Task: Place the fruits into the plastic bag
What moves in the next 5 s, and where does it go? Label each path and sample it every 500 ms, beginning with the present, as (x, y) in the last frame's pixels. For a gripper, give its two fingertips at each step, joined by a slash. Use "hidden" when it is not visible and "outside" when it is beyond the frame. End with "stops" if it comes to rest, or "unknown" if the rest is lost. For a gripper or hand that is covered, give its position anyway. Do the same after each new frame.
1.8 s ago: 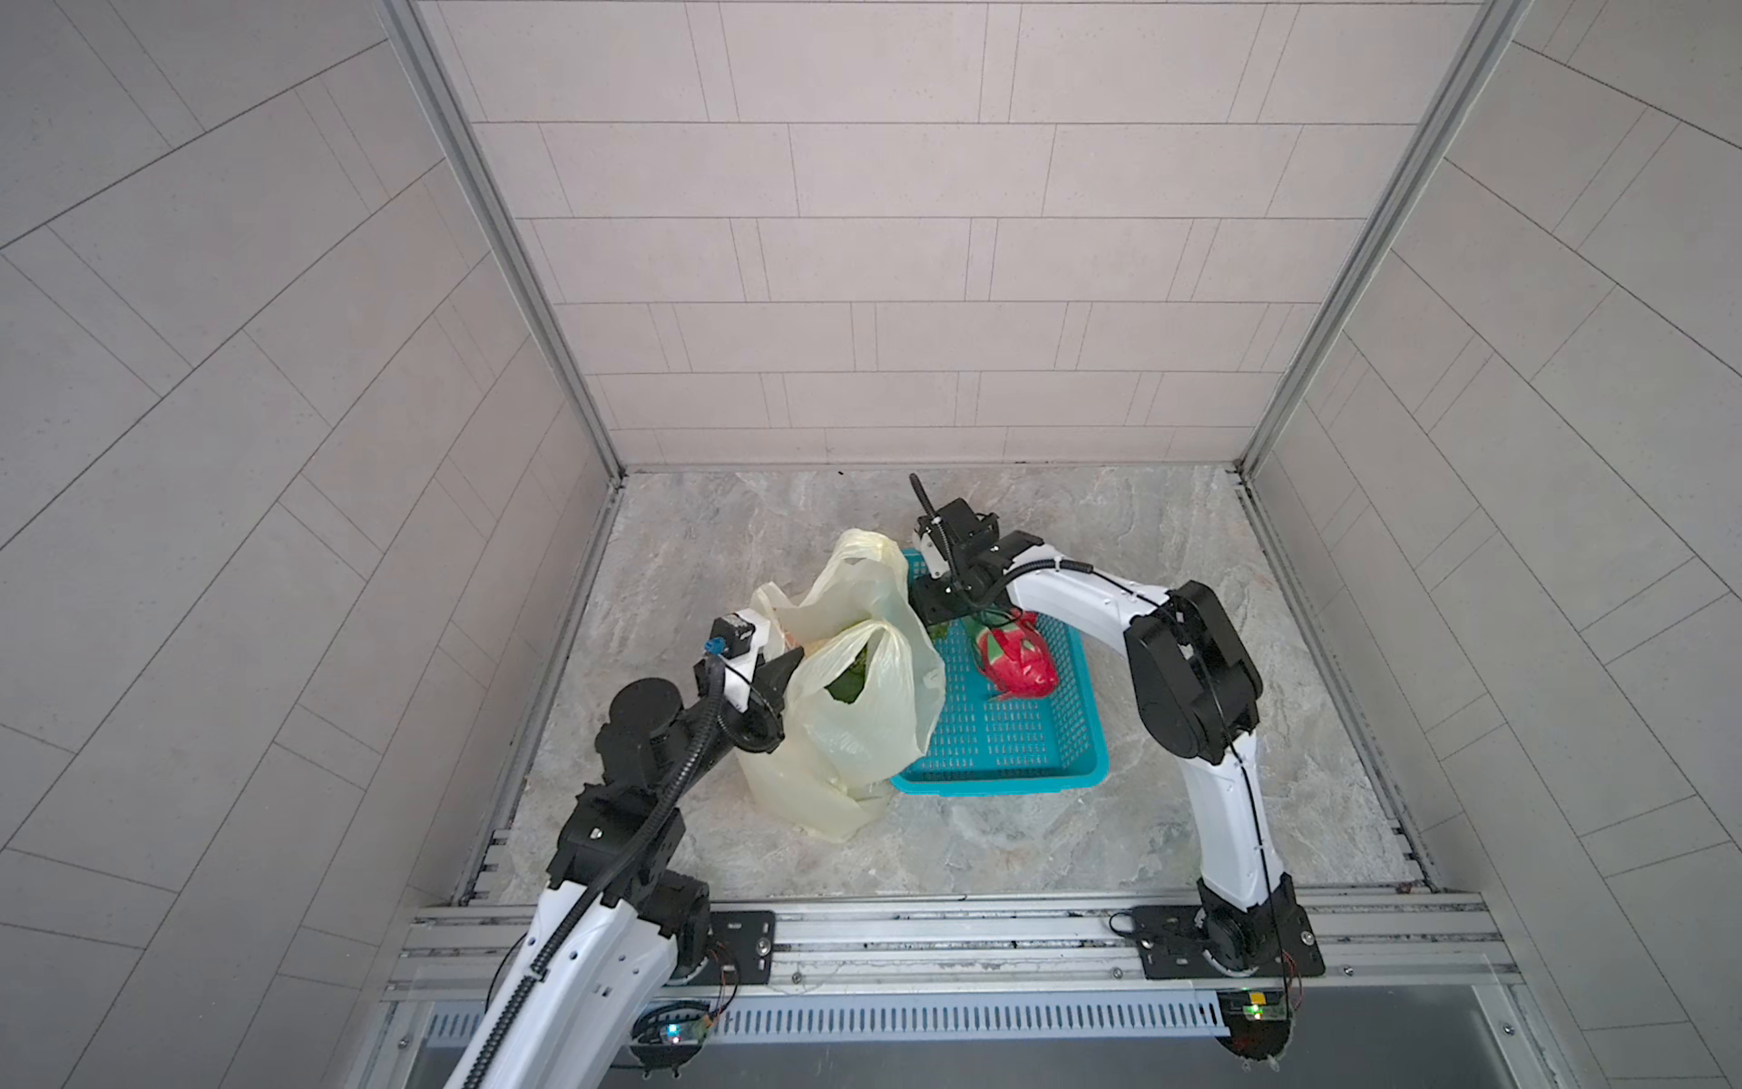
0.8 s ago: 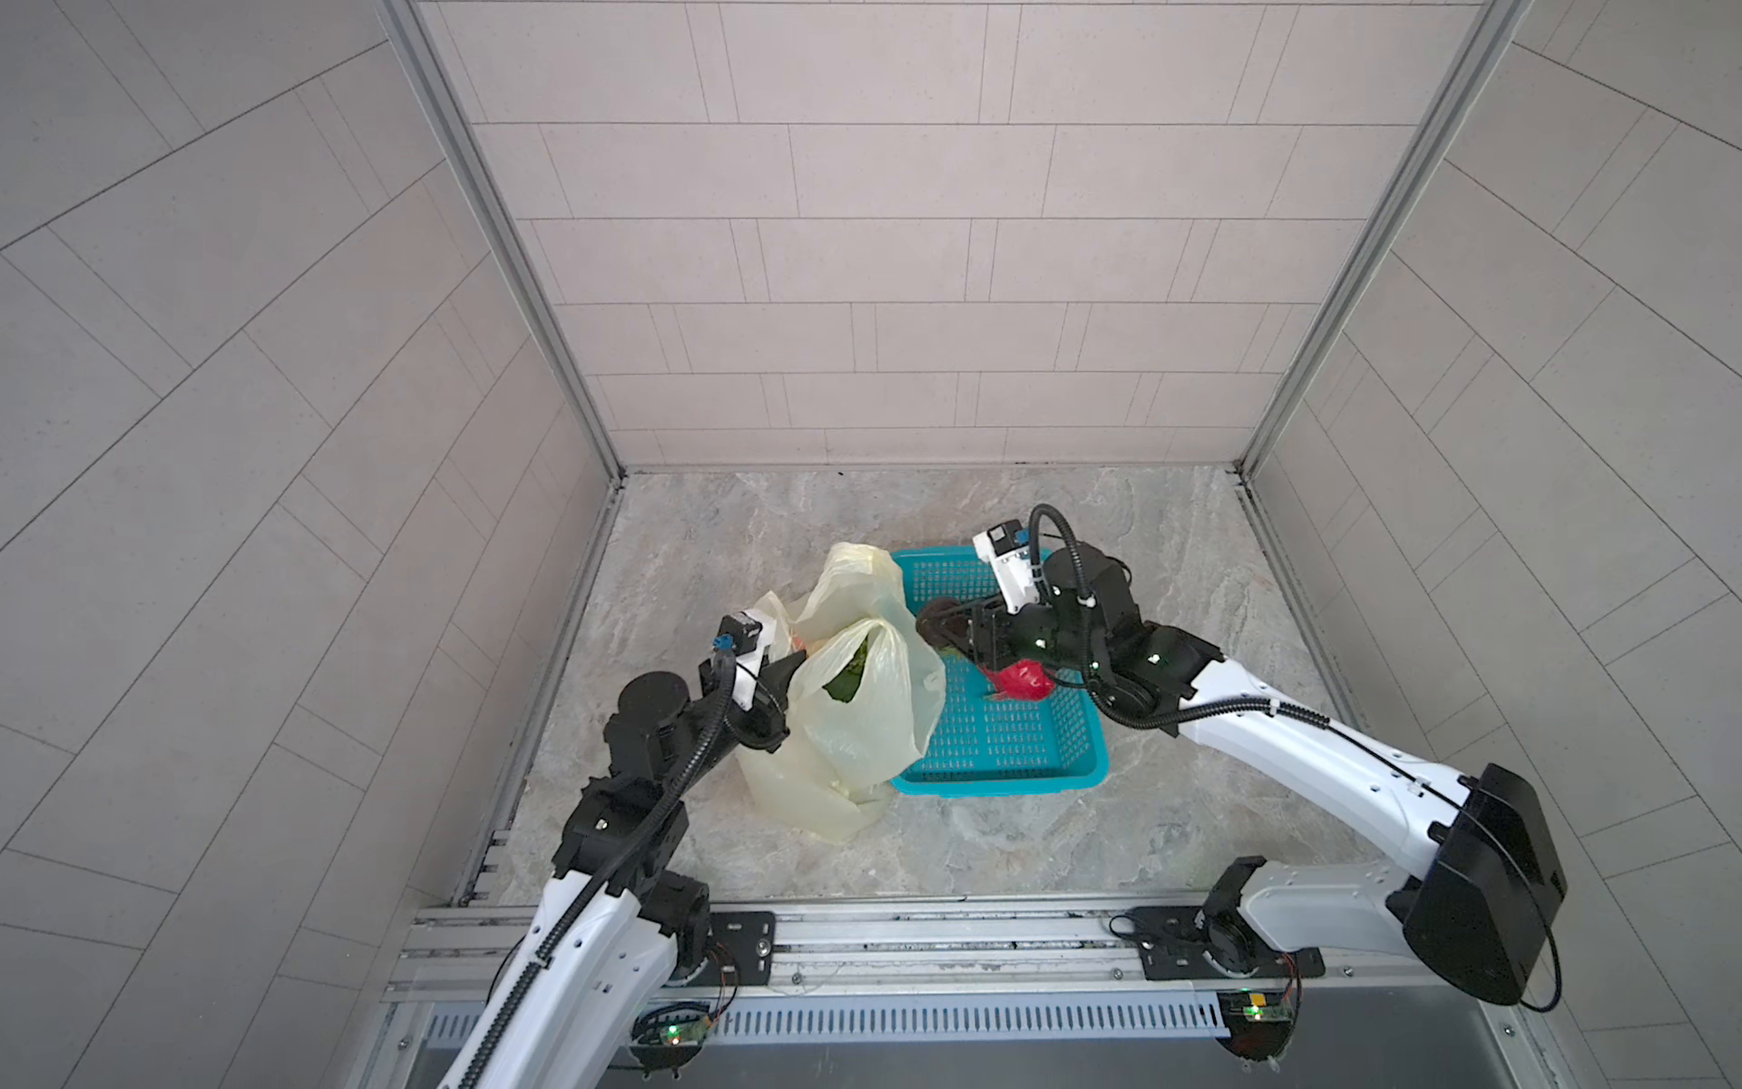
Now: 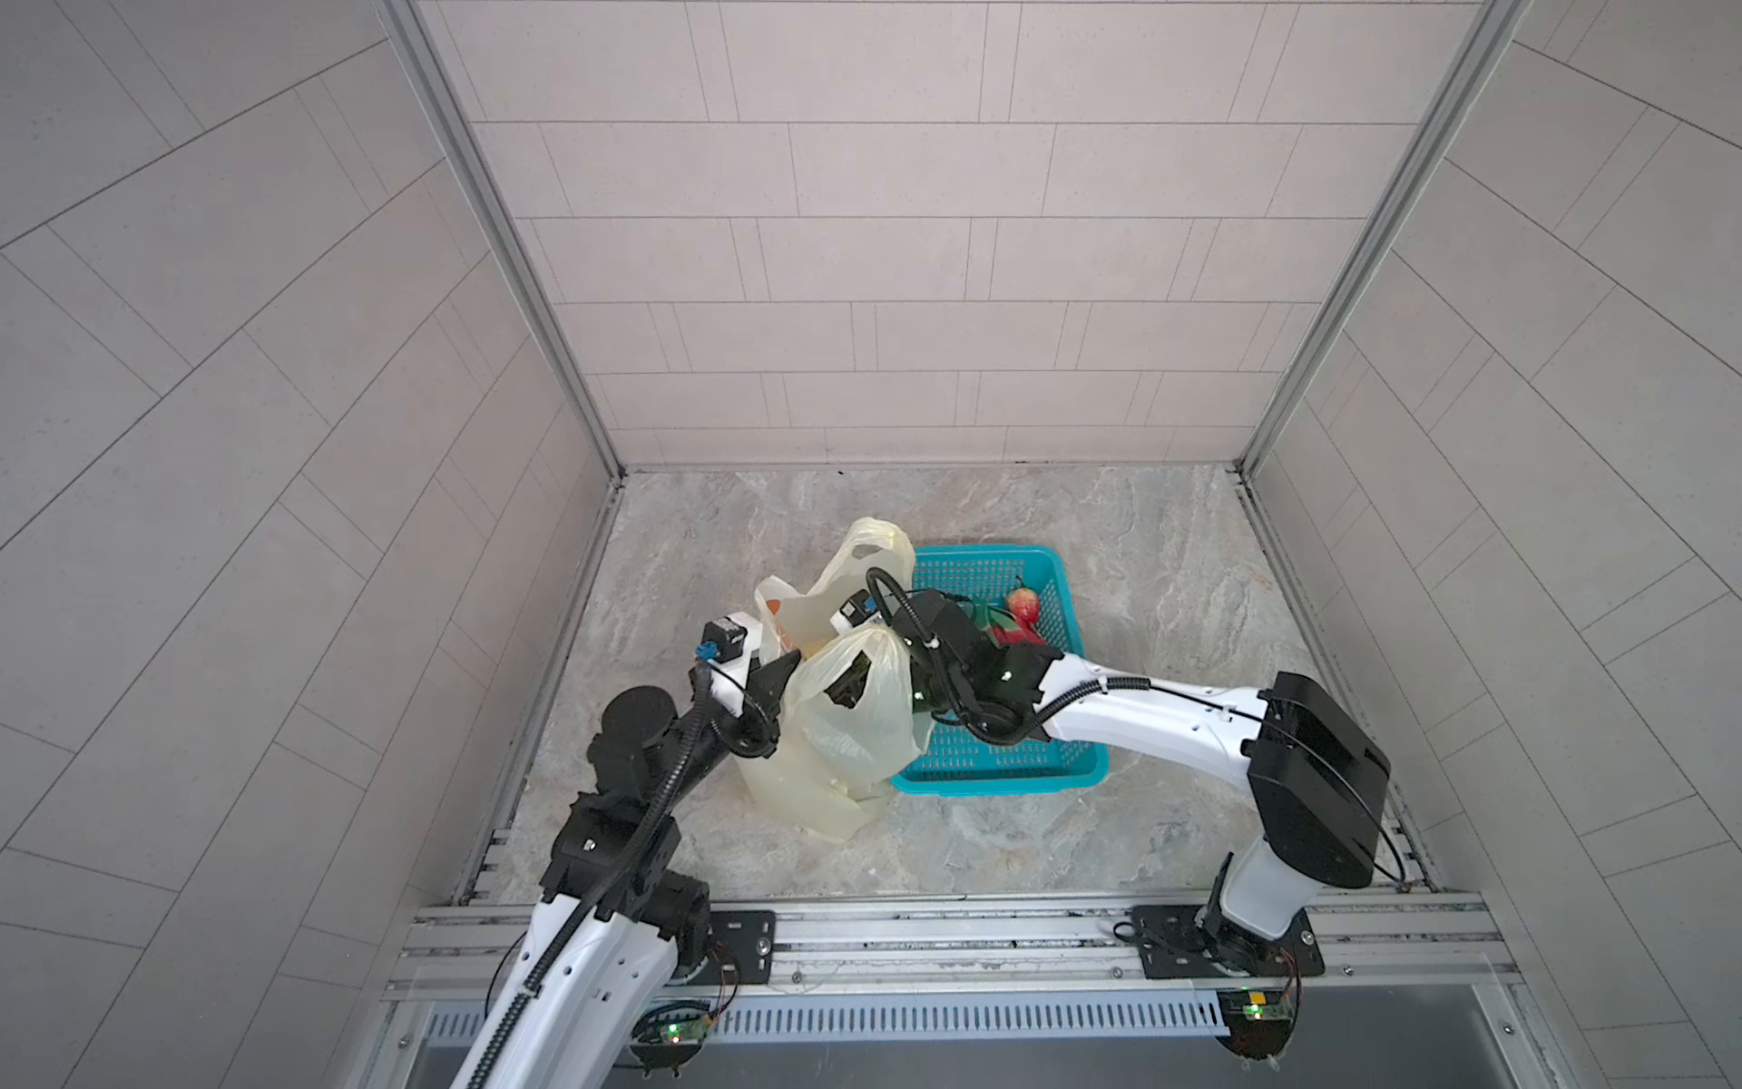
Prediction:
pink dragon fruit: (1015, 659) hidden hidden (1015, 659) (1015, 659) (1013, 671) (993, 695) (972, 716) stops
small red fruit: (1023, 610) hidden hidden hidden hidden hidden hidden hidden (1017, 619) (1020, 622) (967, 623)
right gripper: (844, 667)/(860, 697) (860, 665)/(888, 710) (877, 660)/(914, 713) (900, 651)/(946, 692) (952, 606)/(983, 642) (971, 625)/(990, 660) (964, 628)/(979, 662) (960, 614)/(976, 644) (982, 605)/(1009, 623) (1002, 610)/(1026, 631) (957, 614)/(980, 642)

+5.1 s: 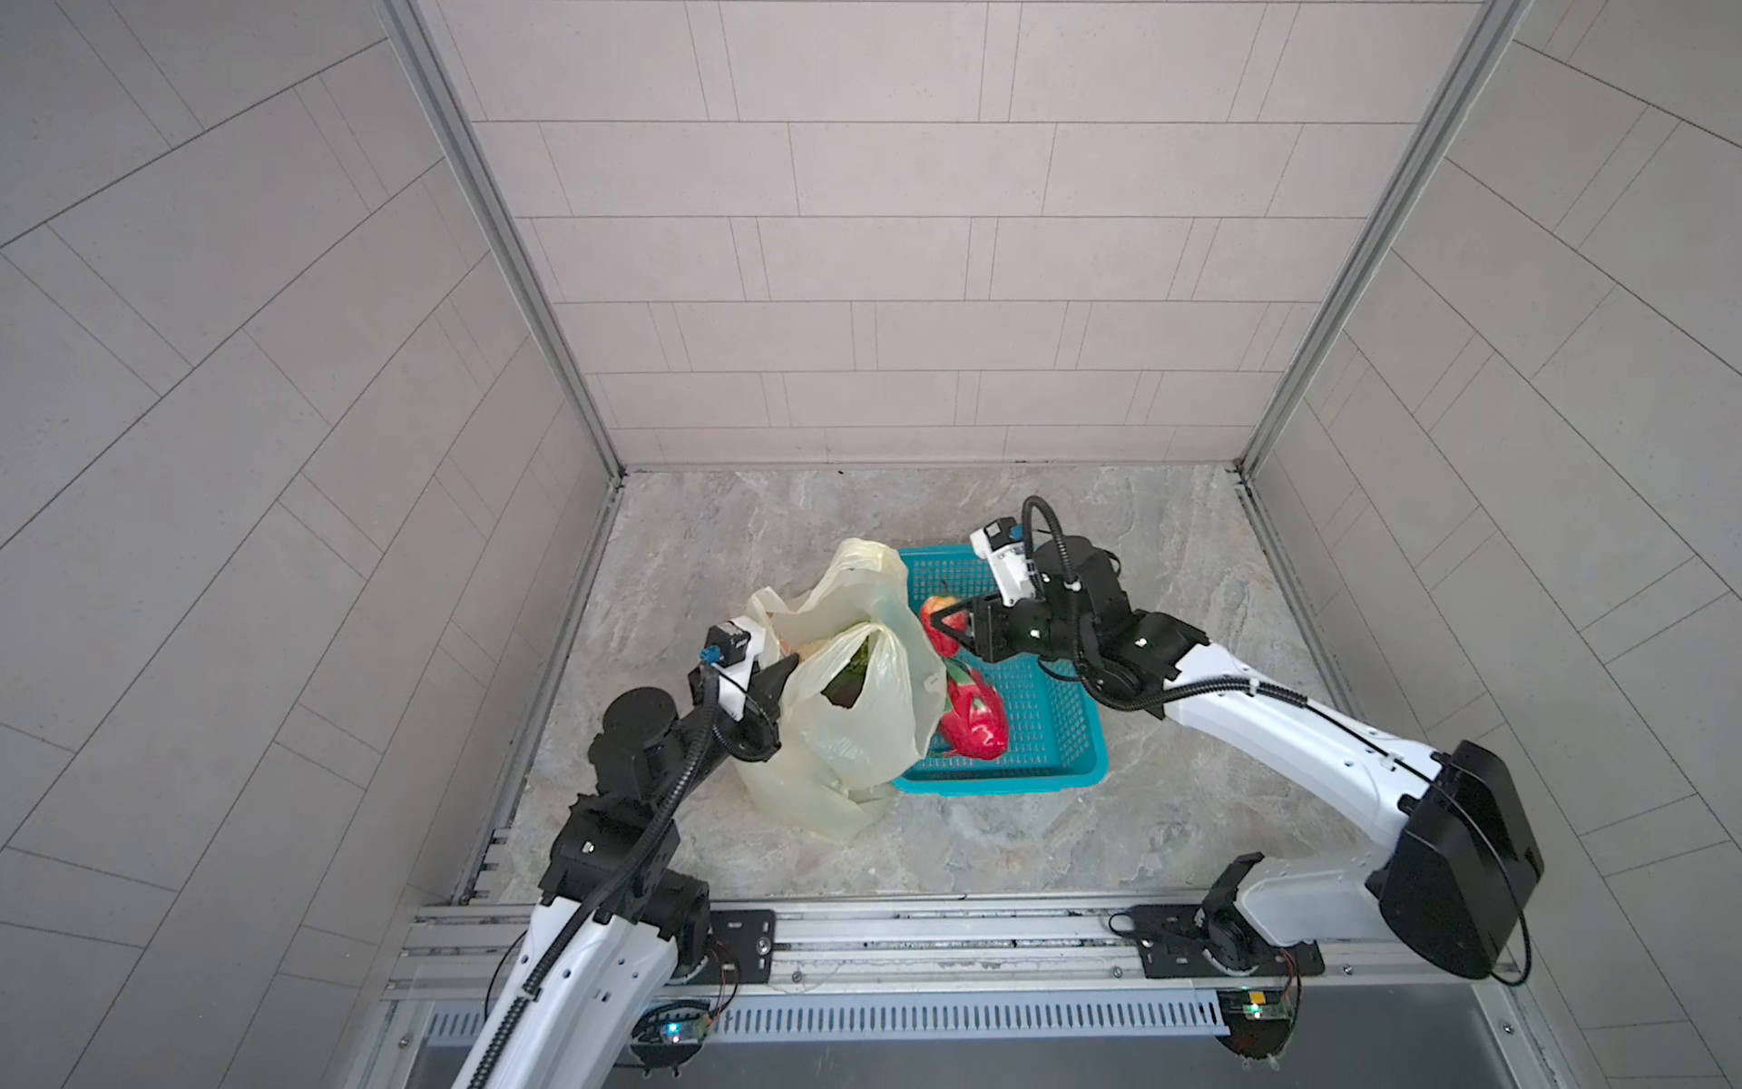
pink dragon fruit: (972, 716) (972, 716) (972, 716) (972, 716) (972, 716) (972, 716) (974, 716) (984, 714) (1009, 644) (964, 671) (966, 685)
small red fruit: (942, 623) (834, 685) (828, 668) (808, 635) stops
right gripper: (934, 615)/(958, 645) (834, 670)/(852, 698) (844, 668)/(864, 698) (880, 660)/(911, 698) (934, 675)/(970, 713) (944, 707)/(973, 746) (935, 720)/(960, 751) (945, 710)/(968, 742) (974, 662)/(1009, 702) (934, 701)/(995, 734) (941, 723)/(1009, 750)

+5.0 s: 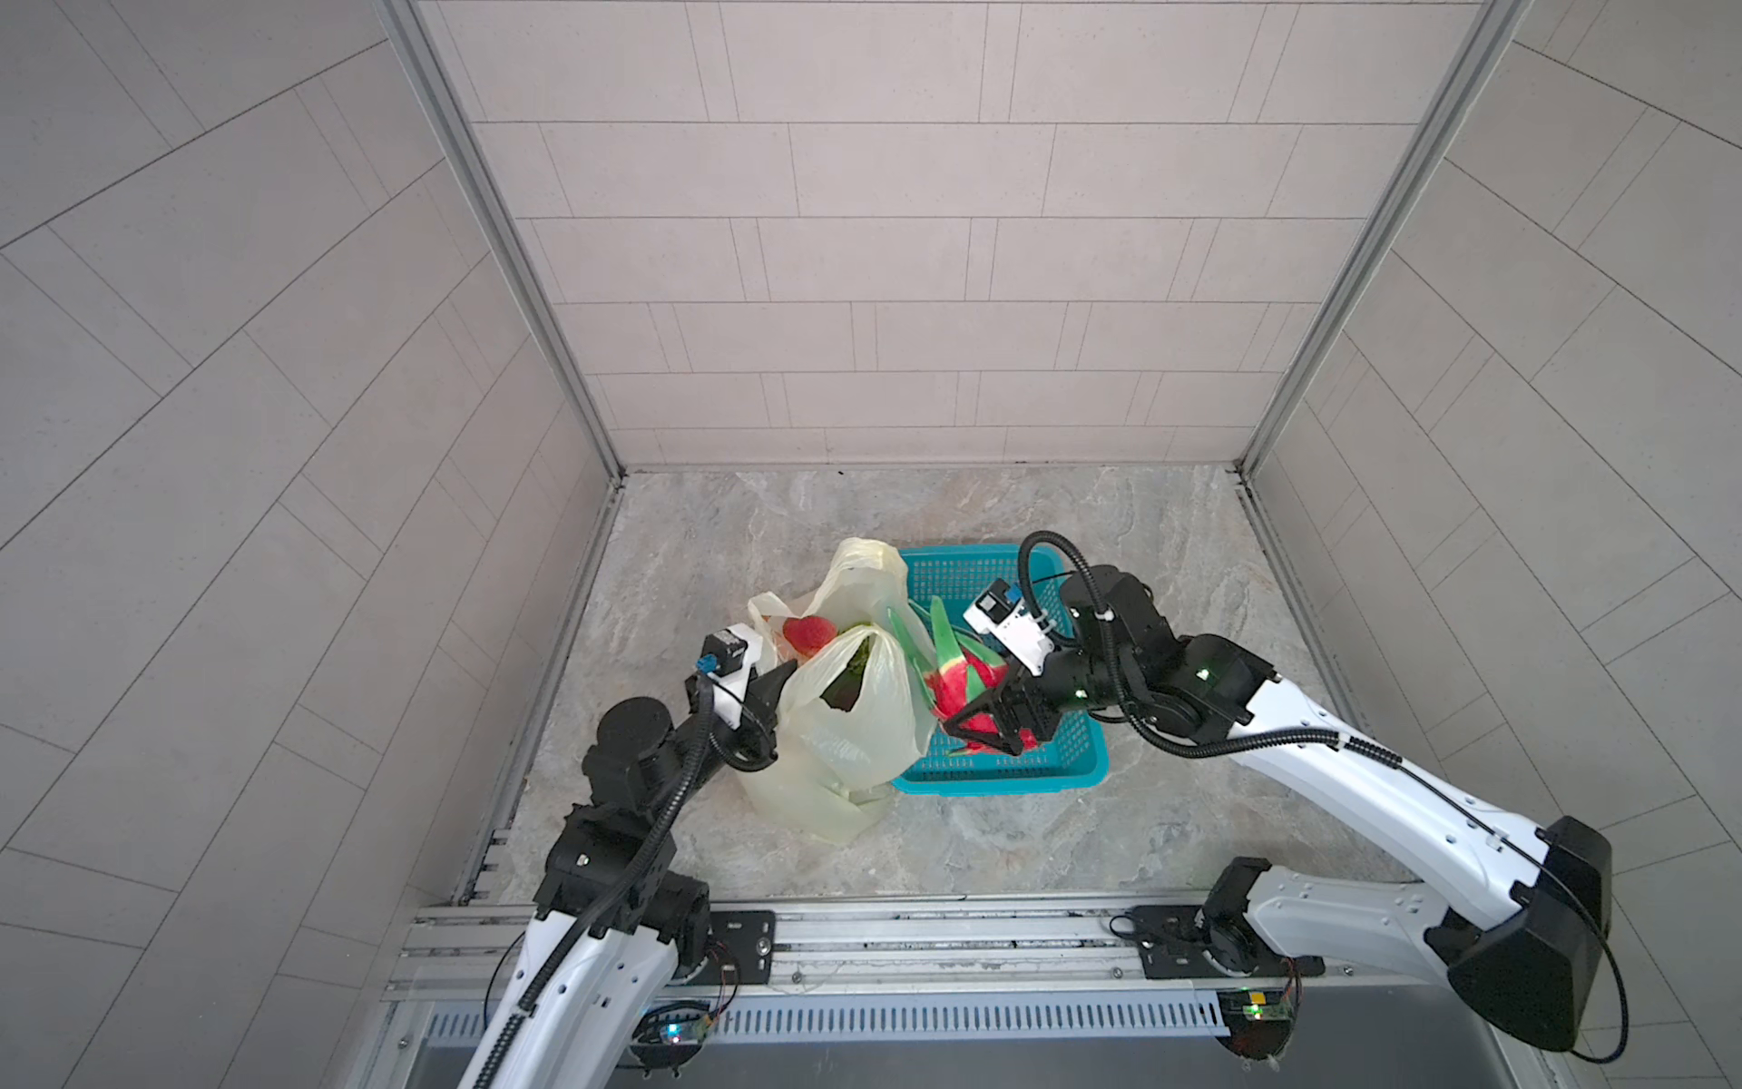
pale yellow plastic bag: (836, 692) (830, 691) (830, 686) (835, 681) (831, 678) (830, 678) (823, 685) (813, 697) (802, 695) (799, 701) (794, 708)
pink dragon fruit: (969, 686) (925, 674) (897, 645) (901, 632) (853, 680) (824, 673) (822, 672) (822, 669) (840, 668) stops
left gripper: (792, 659)/(797, 664) (791, 660)/(796, 666) (779, 672)/(785, 677) (781, 672)/(786, 678) (784, 670)/(789, 675) (784, 670)/(789, 675) (778, 666)/(784, 671) (758, 657)/(765, 663) (745, 647)/(756, 659) (762, 640)/(784, 675) (716, 632)/(724, 637)
right gripper: (945, 724)/(1013, 751) (893, 706)/(962, 725) (870, 672)/(928, 691) (878, 657)/(931, 681) (844, 684)/(895, 714) (826, 666)/(872, 698) (834, 668)/(875, 702) (859, 658)/(887, 702) (868, 647)/(902, 685) (861, 635)/(902, 671) (832, 596)/(885, 633)

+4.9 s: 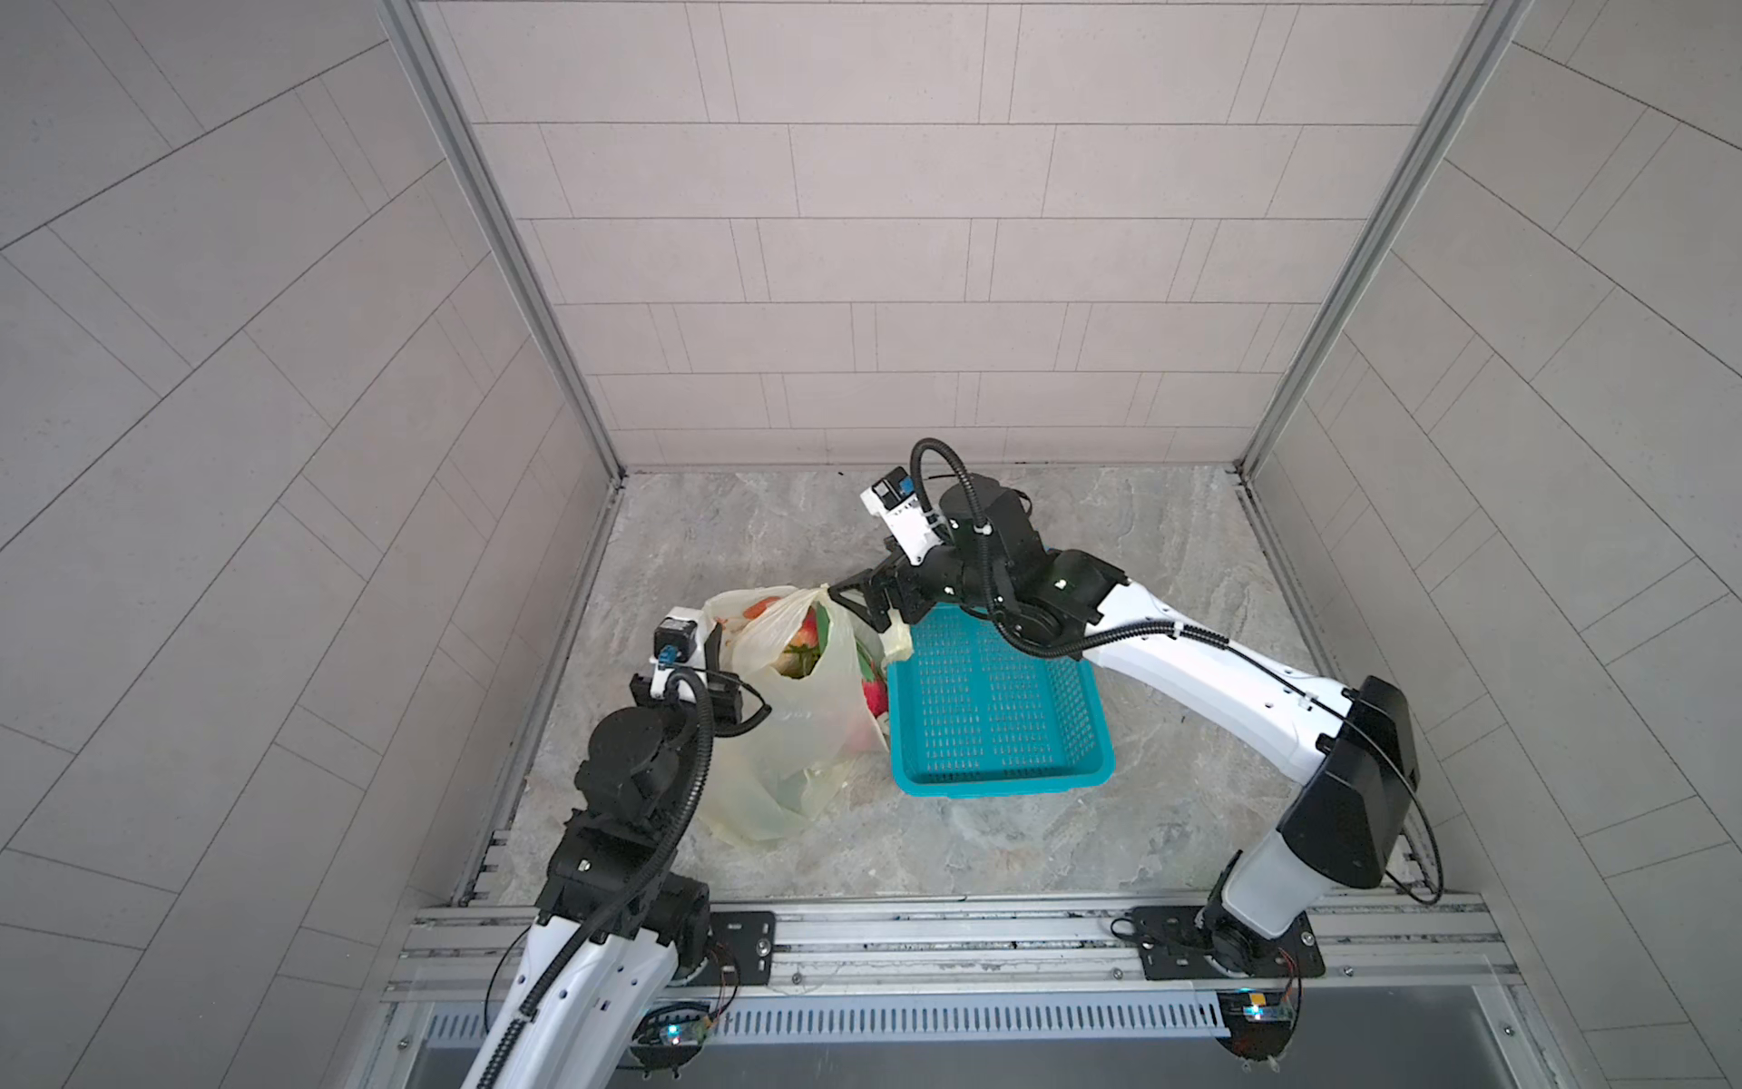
pale yellow plastic bag: (795, 708) (793, 708) (792, 705) (792, 693) (801, 671) (818, 664) (814, 657) stops
pink dragon fruit: (841, 678) (841, 682) (839, 684) (830, 689) (835, 666) (845, 649) (843, 636) stops
left gripper: (716, 632)/(724, 637) (716, 632)/(724, 637) (715, 632)/(727, 641) (714, 632)/(743, 658) (742, 610)/(768, 648) (805, 544)/(824, 591) (792, 535)/(806, 596) (631, 565)/(654, 585) (561, 625)/(586, 621) (590, 646)/(618, 643) (615, 630)/(645, 627)
right gripper: (827, 591)/(882, 629) (860, 630)/(904, 664) (887, 616)/(925, 656) (855, 550)/(897, 587) (856, 495)/(897, 529) (904, 536)/(947, 571) (1030, 544)/(1060, 588) (1109, 573)/(1114, 618) (1142, 617)/(1138, 658) stops

